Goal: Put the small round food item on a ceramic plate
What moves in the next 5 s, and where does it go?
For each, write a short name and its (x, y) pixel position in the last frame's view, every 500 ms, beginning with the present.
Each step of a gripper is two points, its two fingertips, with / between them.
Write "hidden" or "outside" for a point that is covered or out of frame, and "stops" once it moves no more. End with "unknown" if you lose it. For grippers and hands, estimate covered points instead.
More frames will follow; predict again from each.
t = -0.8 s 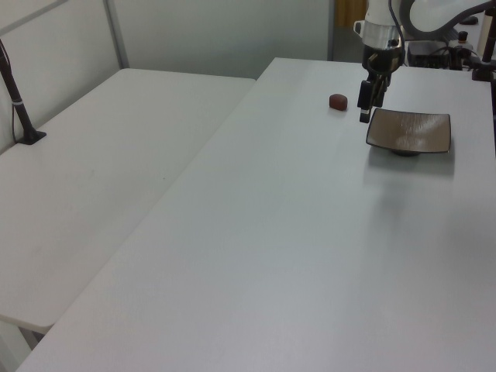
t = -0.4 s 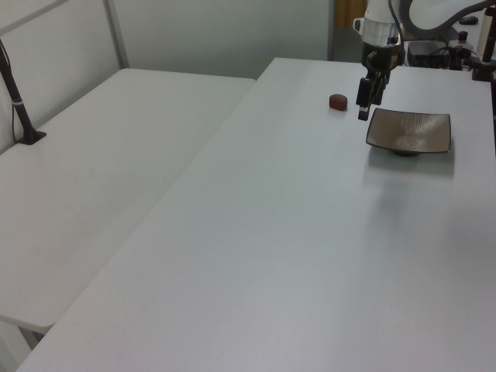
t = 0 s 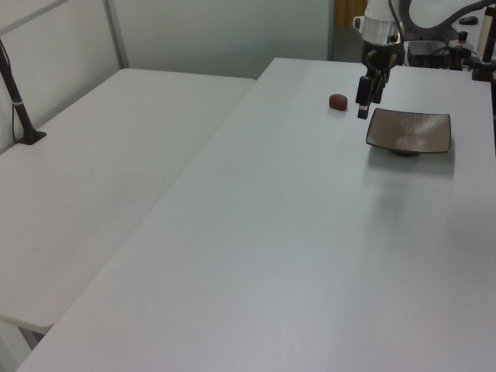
small reddish-brown round food item: (338, 102) (338, 102) (338, 102) (338, 102) (338, 102) (338, 102) (338, 102) (336, 99) (345, 87) (364, 84) (378, 100)
gripper: (376, 106)/(364, 121) (377, 95)/(366, 110) (370, 79)/(354, 92) (357, 77)/(339, 88) (352, 78)/(333, 88) (345, 96)/(325, 106) (343, 102)/(325, 112) (336, 107)/(328, 111) (342, 90)/(337, 93) (364, 88)/(360, 91) (382, 107)/(380, 111)

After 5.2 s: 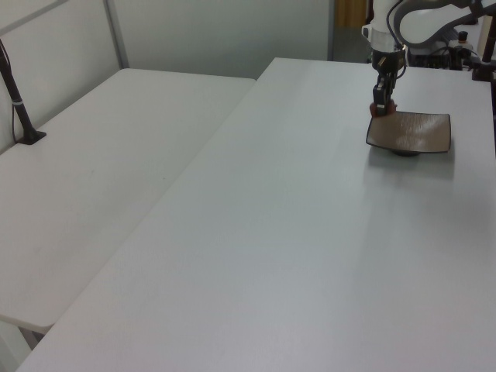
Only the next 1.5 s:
small reddish-brown round food item: (383, 109) (413, 129) stops
gripper: (385, 111)/(382, 117) (389, 100)/(379, 117) (398, 99)/(393, 116) (388, 107)/(380, 124)

